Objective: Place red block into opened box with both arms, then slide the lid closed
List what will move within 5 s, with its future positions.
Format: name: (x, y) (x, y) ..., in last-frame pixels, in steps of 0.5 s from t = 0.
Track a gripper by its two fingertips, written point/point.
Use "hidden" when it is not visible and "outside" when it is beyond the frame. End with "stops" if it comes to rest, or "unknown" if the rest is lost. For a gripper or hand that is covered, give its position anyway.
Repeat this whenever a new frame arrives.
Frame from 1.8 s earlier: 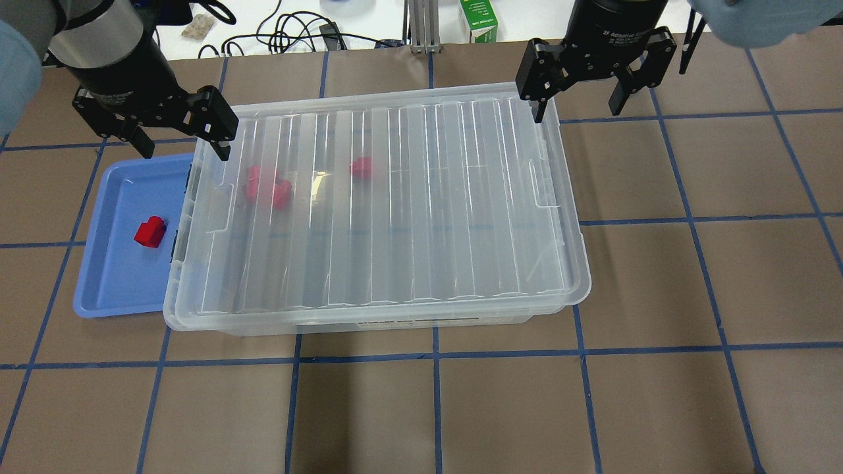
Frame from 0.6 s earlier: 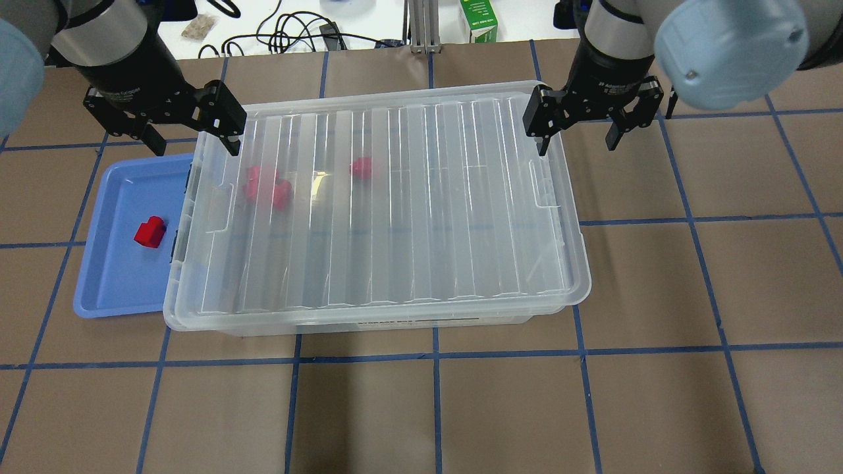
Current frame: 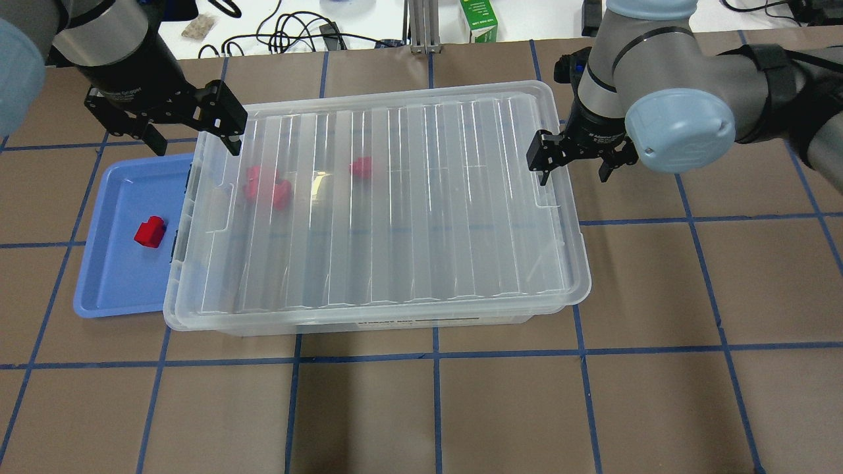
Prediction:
clear plastic lid: (378, 204) (419, 201) (460, 198) (489, 196) (503, 194) (517, 193) (529, 192) (540, 192) (546, 192) stops
red block: (150, 232) (150, 232) (150, 232) (150, 232) (150, 232) (150, 232) (150, 232) (150, 232) (151, 232) (145, 218) (122, 180)
robot's left gripper: (167, 150)/(235, 149) (167, 150)/(235, 149) (167, 150)/(235, 149) (168, 150)/(236, 150) (147, 152)/(214, 153) (71, 189)/(129, 187) (81, 221)/(127, 225) (104, 227)/(142, 238) (122, 237)/(154, 246) (134, 235)/(147, 239) (108, 195)/(122, 200)
robot's right gripper: (544, 179)/(600, 176) (583, 180)/(639, 176) (637, 175)/(693, 171) (668, 171)/(727, 169) (696, 169)/(756, 171) (700, 170)/(760, 172) (703, 170)/(763, 172) (715, 171)/(778, 171) (730, 169)/(796, 167) (719, 117)/(787, 116) (638, 97)/(709, 98)

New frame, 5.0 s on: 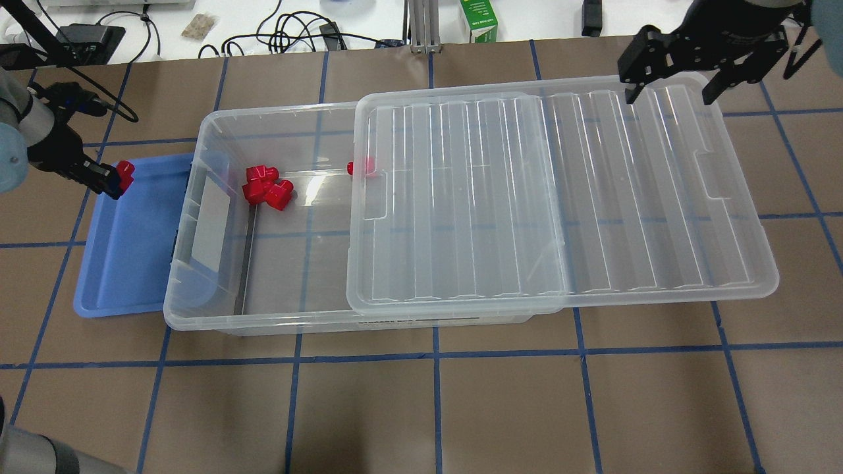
clear plastic lid: (547, 192) (547, 192) (547, 192) (547, 192) (547, 192) (547, 192) (547, 192) (547, 192) (547, 192) (545, 192) (497, 196)
red block: (120, 176) (148, 146) (203, 181) (255, 222) (278, 249) (282, 254) stops
robot's left gripper: (106, 191)/(121, 195) (123, 161)/(141, 165) (217, 198)/(236, 200) (251, 231)/(269, 232) (272, 256)/(288, 257) (248, 224)/(290, 227) (201, 150)/(263, 156) (184, 153)/(251, 162) stops
robot's right gripper: (631, 97)/(702, 99) (601, 104)/(672, 107) (599, 108)/(670, 111) (599, 109)/(670, 112) (600, 113)/(671, 116) (613, 115)/(683, 115) (702, 113)/(771, 108) (783, 150)/outside (782, 186)/outside (759, 193)/(820, 186) (704, 186)/(763, 180)

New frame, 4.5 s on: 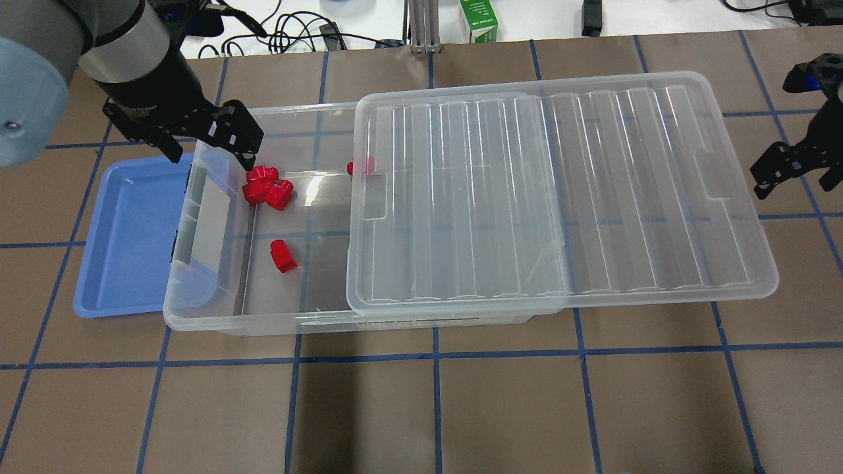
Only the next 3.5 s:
clear plastic lid: (547, 192) (498, 196) (450, 199) (411, 201) stops
robot's right gripper: (760, 193)/(821, 186) (705, 186)/(764, 180) (631, 180)/(689, 175) (605, 178)/(664, 172) (615, 136)/(678, 128) (585, 130)/(654, 126) (575, 145)/(643, 141) (576, 146)/(644, 142)

